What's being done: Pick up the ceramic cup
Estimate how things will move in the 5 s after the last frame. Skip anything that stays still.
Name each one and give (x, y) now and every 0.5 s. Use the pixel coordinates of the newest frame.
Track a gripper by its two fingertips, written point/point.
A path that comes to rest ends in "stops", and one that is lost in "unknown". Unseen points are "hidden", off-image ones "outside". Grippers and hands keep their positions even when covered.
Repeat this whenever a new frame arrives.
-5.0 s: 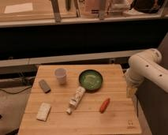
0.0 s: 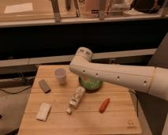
robot's right gripper: (86, 81)/(74, 66) (84, 81)/(72, 68) (82, 82)/(70, 69) (81, 82)/(68, 70) (80, 82)/(67, 70) (79, 82)/(66, 71) (78, 82)/(65, 71) (77, 82)/(64, 71) (76, 80)/(64, 71) (74, 79)/(65, 72) (73, 77)/(66, 72)

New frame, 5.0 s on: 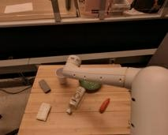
robot's right gripper: (73, 77)/(66, 72) (72, 77)/(67, 72) (71, 74)/(69, 73) (71, 75)/(66, 71) (69, 73)/(68, 72) (70, 73)/(67, 70) (69, 72)/(67, 71) (69, 72)/(67, 70) (69, 71)/(67, 70) (68, 71)/(66, 69) (69, 71)/(66, 68)

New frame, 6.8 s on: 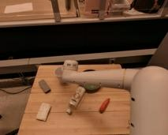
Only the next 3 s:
robot's right gripper: (70, 71)/(67, 68) (75, 73)/(63, 64) (76, 74)/(64, 63) (77, 76)/(66, 65) (73, 79)/(63, 67) (68, 79)/(56, 68) (68, 82)/(56, 71)

